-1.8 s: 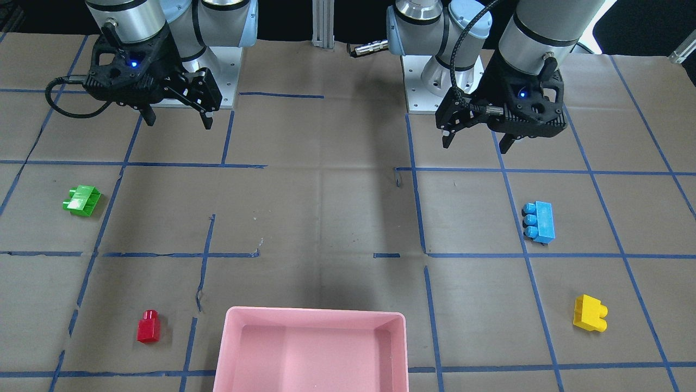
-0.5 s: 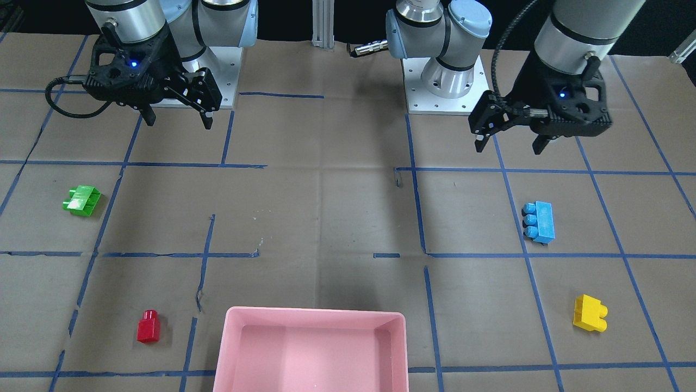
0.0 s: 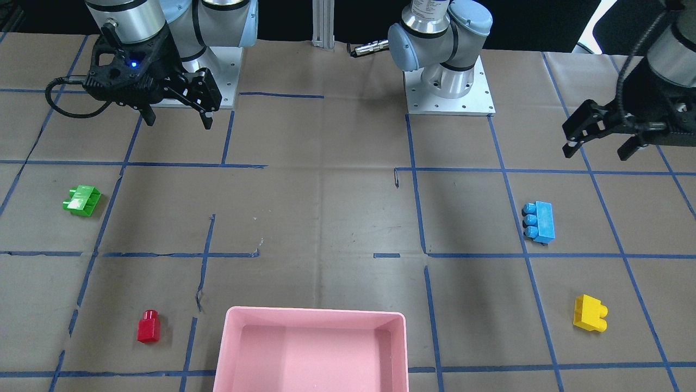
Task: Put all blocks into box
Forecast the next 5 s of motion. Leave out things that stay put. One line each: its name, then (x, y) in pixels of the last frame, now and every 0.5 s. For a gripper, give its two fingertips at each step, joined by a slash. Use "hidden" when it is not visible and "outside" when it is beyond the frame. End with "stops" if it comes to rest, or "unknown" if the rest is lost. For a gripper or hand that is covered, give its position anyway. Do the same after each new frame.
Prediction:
robot's left gripper: (617, 158)/(567, 155) (647, 164)/(603, 154) (602, 185)/(563, 171) (585, 202)/(548, 189) (578, 227)/(540, 215) (565, 233)/(530, 221) (558, 231)/(524, 219) (554, 229)/(521, 217) (549, 228)/(522, 219) (550, 229)/(527, 221) (578, 231)/(553, 224)
robot's right gripper: (209, 128)/(157, 125) (197, 131)/(144, 129) (130, 141)/(74, 143) (80, 174)/(24, 175) (81, 197)/(30, 199) (75, 200)/(29, 204) (82, 201)/(40, 204) (90, 200)/(51, 202) (96, 201)/(58, 203) (100, 199)/(63, 201) (103, 198)/(66, 200)

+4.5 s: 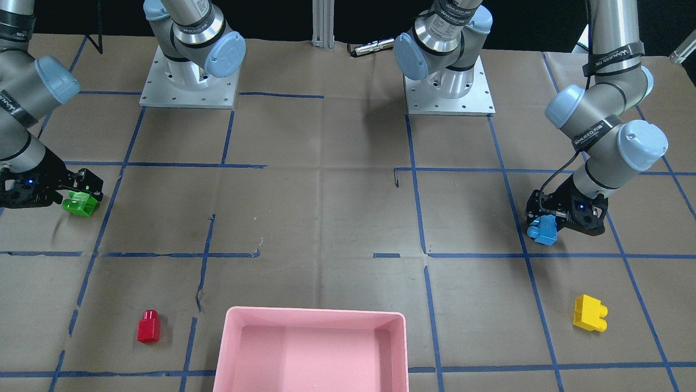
blue block: (543, 224) (547, 233) (551, 242) (555, 251) (419, 300) (392, 335) (367, 370) (357, 382) stops
green block: (80, 201) (80, 201) (80, 201) (79, 201) (48, 197) (27, 204) (8, 211) (53, 251) (139, 312) (230, 359) (267, 379)
robot's left gripper: (551, 229)/(528, 221) (581, 231)/(555, 223) (625, 226)/(596, 221) (565, 254)/(535, 257) (436, 302)/(402, 310) (381, 361)/(348, 371) (383, 379)/(344, 391) (416, 348)/(362, 364) (535, 307)/(477, 318) (654, 300)/(597, 301) outside/(650, 283)
robot's right gripper: (101, 199)/(63, 201) (103, 198)/(66, 200) (99, 199)/(73, 200) (94, 199)/(70, 200) (63, 196)/(36, 197) (12, 198)/outside outside (39, 259)/(3, 262) (157, 307)/(124, 308) (262, 363)/(228, 360) (312, 372)/(279, 366)

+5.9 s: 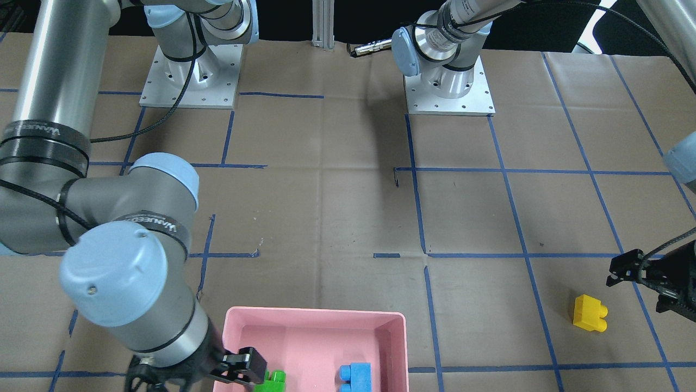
yellow block: (589, 314) (589, 314) (589, 314) (590, 314) (590, 314) (590, 315) (624, 307) (658, 299) (591, 307) (516, 321) (431, 347)
red block: hidden hidden (148, 327) (148, 327) (148, 327) (148, 327) (148, 327) (149, 327) (139, 328) (129, 331) (123, 338)
robot's left gripper: (655, 307)/(610, 283) (619, 310)/(577, 290) (612, 317)/(572, 300) (616, 319)/(576, 304) (612, 322)/(574, 306) (604, 322)/(575, 310) (620, 327)/(593, 316) (668, 307)/(638, 300) (644, 298)/(613, 298) (514, 317)/(482, 326) (411, 342)/(379, 352)
robot's right gripper: (255, 382)/(198, 380) (161, 362)/(99, 369) (155, 323)/(106, 328) (154, 314)/(108, 320) (164, 323)/(119, 330) (170, 332)/(126, 338) (173, 329)/(133, 335) (165, 330)/(140, 334) (154, 333)/(136, 336) (140, 331)/(121, 335) (130, 332)/(110, 336)

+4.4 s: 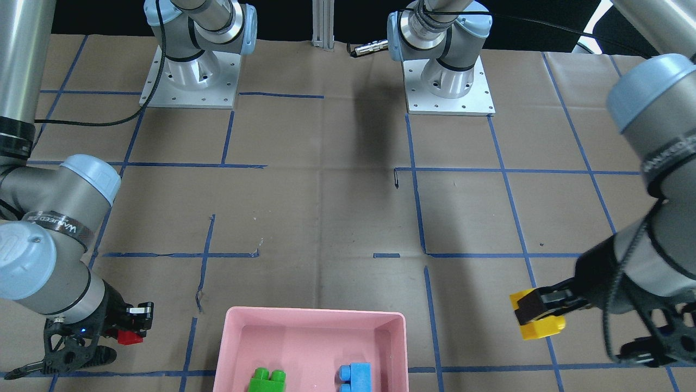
yellow block: (538, 314) (454, 340) (370, 365) (356, 371) stops
red block: (130, 329) (125, 336) (119, 343) (168, 344) (224, 348) (279, 352) (314, 362) (329, 370) stops
robot's left gripper: (550, 311)/(519, 318) (430, 335)/(397, 345) (387, 359)/(355, 367) (391, 362)/(345, 375) (435, 340)/(381, 352) (519, 270)/(464, 273) (526, 192)/(472, 189) (526, 174)/(471, 170) (525, 173)/(470, 169) (524, 173)/(468, 169) (511, 171)/(455, 165)
robot's right gripper: (144, 332)/(125, 335) (133, 331)/(112, 334) (137, 346)/(117, 348) (186, 353)/(167, 352) (248, 360)/(230, 358) (302, 364)/(280, 359) (320, 359)/(273, 350) (310, 344)/(259, 337) (279, 263)/(220, 264) (264, 150)/(204, 152) (260, 125)/(207, 126)

